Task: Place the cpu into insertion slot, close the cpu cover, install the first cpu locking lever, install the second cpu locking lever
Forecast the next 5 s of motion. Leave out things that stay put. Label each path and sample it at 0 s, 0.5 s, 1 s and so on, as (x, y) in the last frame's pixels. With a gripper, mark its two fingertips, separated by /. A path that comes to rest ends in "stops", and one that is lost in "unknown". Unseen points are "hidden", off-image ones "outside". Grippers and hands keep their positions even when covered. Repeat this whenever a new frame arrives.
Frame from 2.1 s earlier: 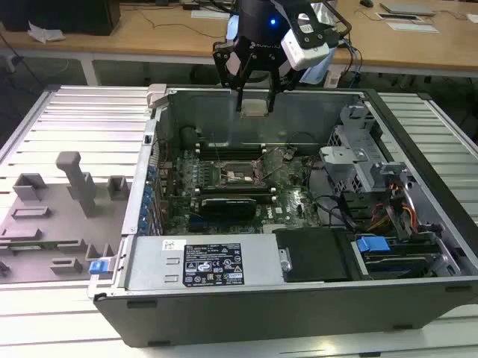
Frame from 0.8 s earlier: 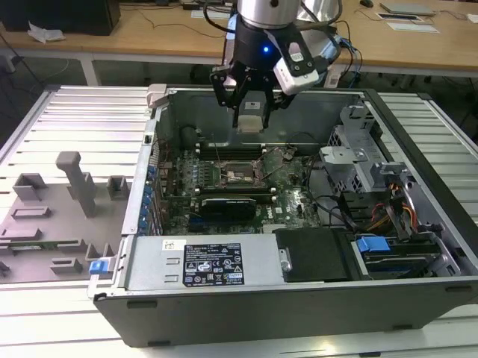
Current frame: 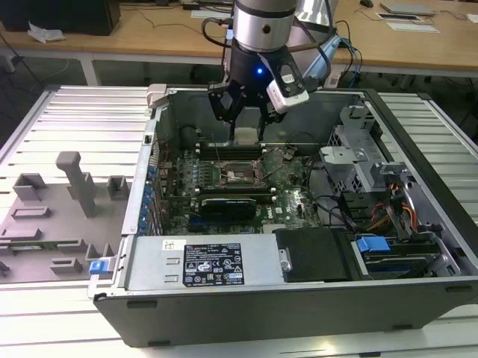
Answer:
gripper: (258, 138)/(234, 138) (258, 142)/(234, 140) (258, 143)/(235, 140) (259, 144)/(236, 139) (260, 145)/(238, 138) (260, 146)/(239, 138) (261, 148)/(241, 138) (261, 149)/(242, 138) (261, 150)/(244, 138) stops

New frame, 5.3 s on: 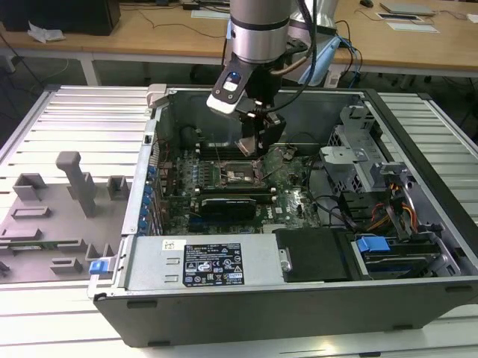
square silver CPU: (249, 146) (249, 149) (249, 152) (249, 155) (246, 158) (243, 164) (242, 168) (240, 171) stops
gripper: (260, 154)/(249, 139) (259, 156)/(250, 141) (258, 160)/(252, 144) (256, 165)/(252, 149) (250, 168)/(248, 152) (247, 173)/(245, 157) (246, 178)/(244, 162) (245, 180)/(243, 164) stops

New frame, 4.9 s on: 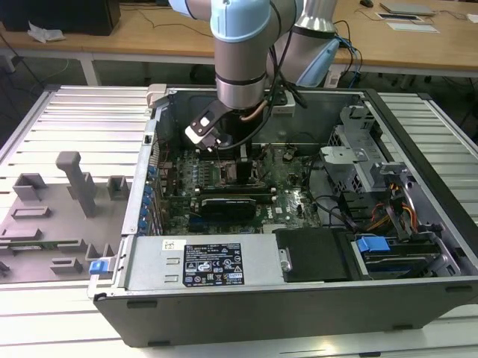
gripper: (243, 182)/(241, 166) (242, 181)/(240, 166) (242, 182)/(240, 166) (241, 182)/(240, 167) (242, 182)/(240, 167) (242, 183)/(240, 164) (242, 178)/(240, 160) (242, 177)/(240, 159) (242, 175)/(241, 161) (242, 173)/(241, 164) (241, 169)/(241, 168)

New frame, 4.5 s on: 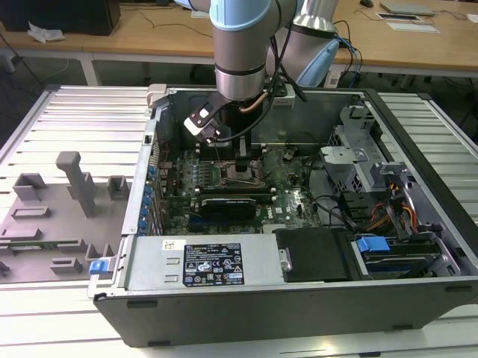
gripper: (242, 173)/(241, 164) (241, 169)/(241, 168) (241, 168)/(241, 167) (242, 159)/(242, 159) (243, 152)/(243, 152) (243, 151)/(243, 151) (243, 151)/(243, 151) (243, 151)/(243, 151) (245, 151)/(245, 151) (250, 151)/(250, 151) (256, 152)/(256, 151)

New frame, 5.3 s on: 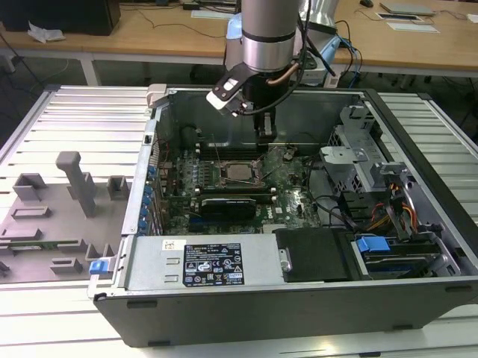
metal CPU socket cover: (270, 163) (270, 163) (270, 163) (270, 163) (270, 163) (268, 163) (266, 163) (263, 162) (260, 162) (257, 162) (253, 165)
gripper: (261, 152)/(261, 151) (271, 152)/(271, 152) (283, 152)/(283, 152) (290, 153)/(290, 152) (290, 156)/(290, 156) (290, 158)/(290, 158) (289, 159)/(288, 158) (282, 159)/(282, 158) (279, 158)/(279, 158) (272, 157)/(272, 157) (266, 157)/(266, 156)

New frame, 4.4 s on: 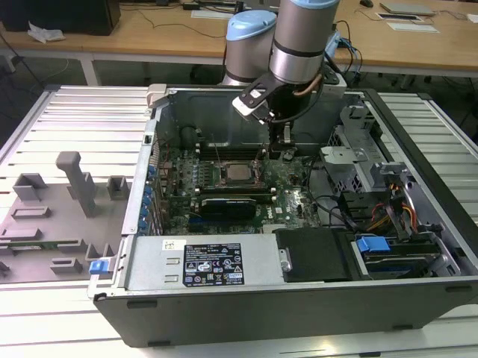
metal CPU socket cover: (258, 162) (254, 165) (249, 167) (244, 170) (240, 172) stops
gripper: (273, 158)/(273, 157) (267, 157)/(267, 156) (261, 156)/(261, 156) (258, 156)/(258, 156) (252, 158)/(252, 158) (249, 160)/(249, 159) (247, 162)/(247, 162) (244, 164)/(244, 163) stops

